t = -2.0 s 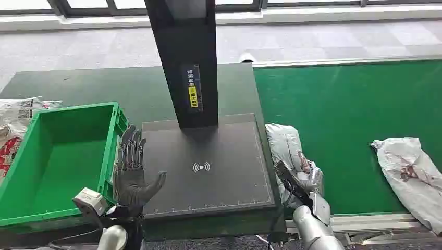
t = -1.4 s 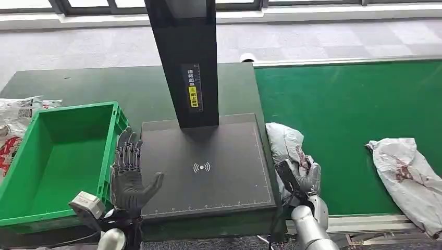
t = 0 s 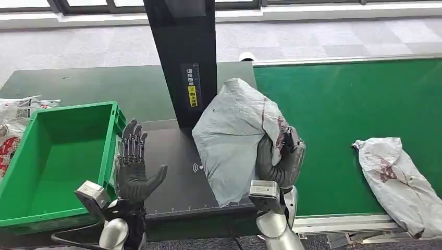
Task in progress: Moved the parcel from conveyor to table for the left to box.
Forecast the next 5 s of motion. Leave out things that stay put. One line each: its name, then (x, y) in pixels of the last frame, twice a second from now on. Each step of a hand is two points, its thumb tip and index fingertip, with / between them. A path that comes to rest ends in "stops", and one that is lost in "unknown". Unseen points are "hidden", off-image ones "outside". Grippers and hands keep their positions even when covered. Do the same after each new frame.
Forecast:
light gray plastic parcel: (240, 140) (218, 157) (209, 164) (208, 164) (208, 164) (209, 164) (209, 164) (211, 165) (222, 166) (227, 169) (228, 170)
light gray plastic parcel: (397, 182) (393, 183) (388, 184) (384, 185) (379, 185) (375, 185) (370, 186) (365, 186) (361, 187) (357, 187) (352, 187)
left robot hand: (165, 166)/(132, 121) (171, 166)/(141, 120) (176, 165)/(148, 118) (176, 165)/(147, 118) (177, 164)/(147, 119) (177, 164)/(147, 120) (177, 164)/(148, 120) (188, 168)/(161, 124) (231, 182)/(215, 142) (236, 185)/(222, 146) (237, 185)/(224, 147)
right robot hand: (266, 138)/(286, 131) (236, 146)/(250, 139) (222, 151)/(236, 142) (216, 159)/(242, 126) (256, 157)/(273, 108) (269, 157)/(282, 105) (273, 158)/(284, 105) (276, 157)/(296, 103) (283, 148)/(342, 97) (270, 137)/(345, 97) (269, 136)/(345, 97)

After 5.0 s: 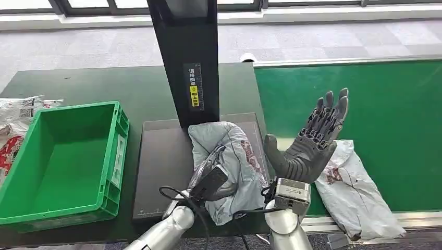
light gray plastic parcel: (228, 170) (229, 171) (231, 171) (163, 141) (102, 116) (70, 114) (59, 128) (62, 137) (71, 147) (70, 160) (69, 163)
light gray plastic parcel: (352, 187) (347, 188) (342, 189) (335, 189) (328, 190) (324, 190) (319, 190) (315, 190) (312, 190) stops
left robot hand: (237, 185)/(224, 147) (233, 178)/(224, 155) (229, 173)/(216, 159) (164, 146)/(145, 129) (104, 122)/(79, 103) (66, 115)/(35, 97) (47, 120)/(14, 111) (50, 126)/(16, 115) (57, 126)/(8, 107) (77, 113)/(19, 97) (32, 118)/(14, 104)
right robot hand: (269, 136)/(345, 97) (268, 136)/(344, 97) (267, 136)/(343, 97) (270, 139)/(345, 99) (272, 141)/(346, 102) (274, 140)/(347, 103) (274, 142)/(344, 105) (274, 145)/(343, 109) (274, 145)/(344, 109) (276, 144)/(345, 110) (274, 146)/(340, 112)

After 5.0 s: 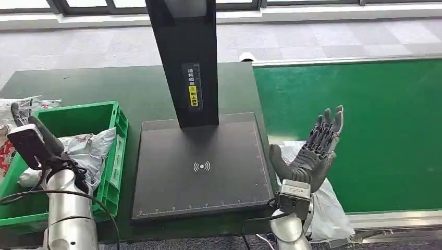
light gray plastic parcel: (309, 190) (309, 190) (309, 190) (308, 190) (307, 191) (310, 177) (327, 148) (315, 141) (248, 155) (205, 166) (198, 169)
white parcel with red print: hidden hidden hidden hidden (439, 153) (438, 154) (436, 156) (434, 157) (433, 159) (431, 160) (428, 161)
left robot hand: (32, 118)/(14, 104) (35, 126)/(0, 108) (87, 142)/(29, 113) (105, 147)/(42, 115) (114, 148)/(50, 116) (119, 149)/(55, 118) (123, 150)/(60, 119) (126, 149)/(65, 118) (131, 147)/(71, 115) (135, 146)/(76, 111) (138, 144)/(79, 108)
right robot hand: (274, 146)/(340, 112) (275, 149)/(332, 121) (283, 162)/(333, 150) (287, 167)/(326, 164) (289, 171)/(318, 174) (306, 173)/(323, 171) (333, 169)/(349, 158) (321, 166)/(340, 154) (259, 168)/(270, 152) (219, 169)/(224, 151) (211, 169)/(216, 152)

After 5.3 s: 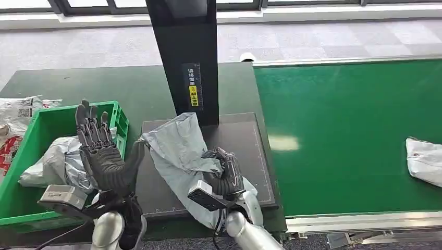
light gray plastic parcel: (194, 171) (200, 169) (218, 148) (225, 143) (228, 144) (231, 157) (232, 167) (230, 171) (229, 172) stops
white parcel with red print: (427, 162) (424, 163) (422, 164) (420, 165) (418, 166) (416, 167) (414, 168) (412, 169) (410, 170) (408, 172) (406, 173)
left robot hand: (140, 142)/(81, 106) (141, 142)/(83, 108) (143, 146)/(85, 111) (145, 148)/(87, 113) (147, 151)/(90, 115) (149, 151)/(92, 115) (150, 152)/(94, 115) (151, 152)/(95, 115) stops
right robot hand: (206, 169)/(211, 152) (211, 170)/(237, 124) (234, 160)/(279, 107) (243, 154)/(276, 115) (247, 151)/(260, 128) (241, 155)/(249, 140) (233, 158)/(238, 149) (226, 161)/(238, 145) (225, 163)/(244, 137) (235, 161)/(256, 128) (262, 157)/(277, 115)

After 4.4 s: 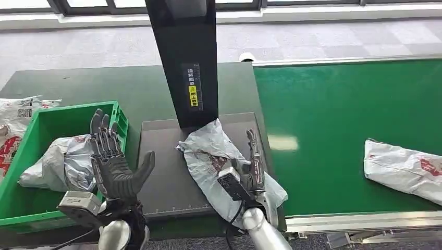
light gray plastic parcel: (228, 172) (227, 172) (227, 173) (227, 173) (227, 173) (227, 173) (226, 173) (226, 173) (224, 175) (214, 172) (181, 140)
white parcel with red print: (408, 171) (406, 173) (404, 174) (401, 175) (398, 176) (395, 177) (391, 178) (387, 179) (382, 180) (377, 180) (372, 180)
left robot hand: (151, 152)/(96, 115) (152, 152)/(97, 115) (157, 152)/(105, 115) (172, 153)/(128, 113) (202, 156)/(170, 116) (229, 163)/(208, 126) (235, 170)/(217, 135) (239, 177)/(225, 146) (238, 179)/(228, 153) (225, 170)/(219, 155) (184, 132)/(172, 118)
right robot hand: (230, 162)/(251, 131) (257, 158)/(273, 117) (274, 159)/(295, 107) (273, 163)/(324, 105) (260, 160)/(338, 105) (245, 156)/(322, 103) (242, 156)/(318, 103) stops

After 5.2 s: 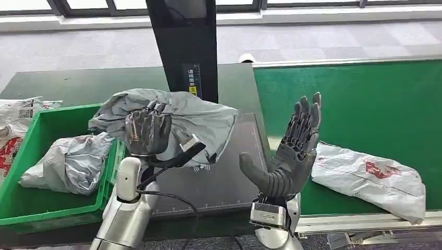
light gray plastic parcel: (167, 126) (95, 102) (38, 121) (40, 142) (35, 148) (35, 148) (35, 148) (36, 150) stops
white parcel with red print: (369, 180) (365, 181) (360, 182) (355, 182) (349, 183) (345, 183) (341, 184) (335, 184) stops
left robot hand: (168, 116)/(153, 103) (98, 93)/(75, 83) (10, 115)/(0, 114) (15, 128)/(0, 126) (10, 130)/(0, 124) (6, 118)/(0, 114) (6, 118)/(0, 114) (8, 152)/(0, 142) (49, 157)/(14, 142) (101, 153)/(32, 135) (101, 153)/(32, 135)
right robot hand: (244, 155)/(316, 104) (248, 156)/(320, 107) (250, 159)/(321, 110) (249, 159)/(320, 111) (248, 159)/(316, 112) (247, 159)/(316, 112) (247, 159)/(316, 112) (258, 162)/(298, 130) (280, 166)/(320, 146) (304, 170)/(354, 160) (304, 170)/(353, 162)

